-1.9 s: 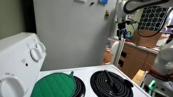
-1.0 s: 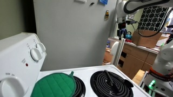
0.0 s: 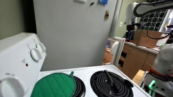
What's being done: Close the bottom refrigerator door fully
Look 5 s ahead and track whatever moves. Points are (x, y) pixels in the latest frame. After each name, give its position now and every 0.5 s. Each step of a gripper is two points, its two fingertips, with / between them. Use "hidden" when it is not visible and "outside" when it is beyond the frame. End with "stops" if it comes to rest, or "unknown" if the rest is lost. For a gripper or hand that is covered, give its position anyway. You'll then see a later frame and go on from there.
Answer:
gripper: (132, 40)/(128, 42) (132, 38)/(129, 39) (132, 37)/(130, 37) (131, 37)/(129, 37) (127, 34)/(123, 34) (124, 36)/(121, 37) (125, 39)/(122, 39) (124, 39)/(122, 39) (124, 40)/(123, 38) (120, 39)/(120, 36) (121, 39)/(121, 36)

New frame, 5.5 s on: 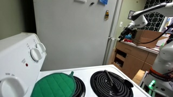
gripper: (119, 42)/(119, 38) (119, 43)/(118, 39) (118, 44)/(119, 39) (115, 45)/(116, 39) (114, 45)/(115, 38) (114, 46)/(114, 40) (113, 46)/(114, 39) (112, 46)/(113, 39) (115, 47)/(115, 40) (121, 45)/(121, 40) (127, 41)/(126, 37)

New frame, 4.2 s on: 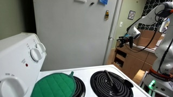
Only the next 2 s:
gripper: (117, 47)/(117, 41) (124, 43)/(123, 38) (128, 39)/(127, 36) (131, 36)/(131, 33) (132, 35)/(133, 32)

